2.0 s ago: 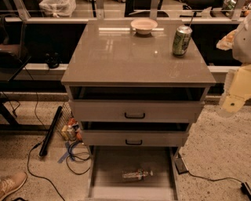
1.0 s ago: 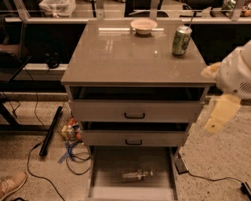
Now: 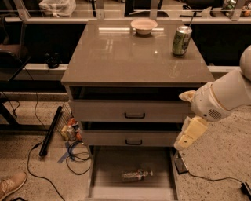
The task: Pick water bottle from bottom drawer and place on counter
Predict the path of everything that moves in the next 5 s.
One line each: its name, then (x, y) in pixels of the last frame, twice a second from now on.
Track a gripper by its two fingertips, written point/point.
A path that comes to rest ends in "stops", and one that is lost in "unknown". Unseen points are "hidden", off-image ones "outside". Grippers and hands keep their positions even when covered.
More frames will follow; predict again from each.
robot gripper: (176, 148)/(179, 96) (169, 158)/(171, 107) (161, 170)/(162, 121) (157, 176)/(159, 130) (160, 177)/(163, 133) (161, 183)/(161, 144) (161, 185)/(160, 148) (156, 185)/(155, 148) (153, 185)/(152, 149) (151, 186)/(149, 150) (149, 187)/(146, 152)

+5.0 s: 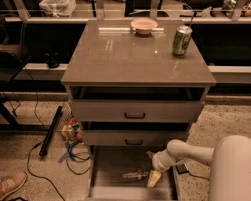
clear plastic water bottle: (137, 175) (137, 175) (137, 175) (137, 175) (137, 175) (137, 176) (139, 178) (145, 178) (155, 178) (159, 178) (166, 174)
robot gripper: (149, 187)/(146, 152) (145, 188)/(141, 154) (141, 189)/(137, 157) (138, 191)/(134, 159) (136, 192)/(132, 161) (133, 189)/(131, 166) (132, 185)/(132, 172) (138, 185)/(138, 172) (147, 186)/(147, 172) (151, 185)/(151, 172) (158, 181)/(158, 168)

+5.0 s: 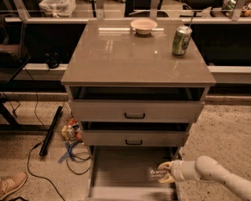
clear plastic water bottle: (166, 174) (173, 163) (176, 156) (178, 153) (186, 143) (194, 132) (201, 121) (210, 103) (220, 75) (213, 68) (202, 63)
robot gripper: (158, 181)/(158, 168) (166, 170)/(166, 155) (169, 164)/(169, 148) (172, 161)/(171, 145) (179, 152)/(178, 136) (187, 141)/(186, 124) (195, 131)/(195, 112) (202, 113)/(203, 93) (209, 86)/(214, 64) (201, 79)/(206, 57) (191, 73)/(195, 53)

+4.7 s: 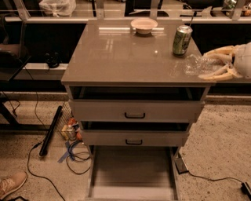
clear plastic water bottle: (211, 66) (198, 62) (185, 58) (173, 54) (164, 52) (158, 53) (155, 54) (153, 55) (149, 57) stops
robot gripper: (199, 77)/(204, 55) (187, 71)/(190, 51) (174, 66)/(177, 48) (163, 61)/(165, 44) (155, 58)/(157, 42) (149, 59)/(151, 43) (146, 59)/(148, 45) (145, 61)/(148, 42) (147, 68)/(151, 33) (150, 67)/(154, 30) (160, 64)/(168, 24)

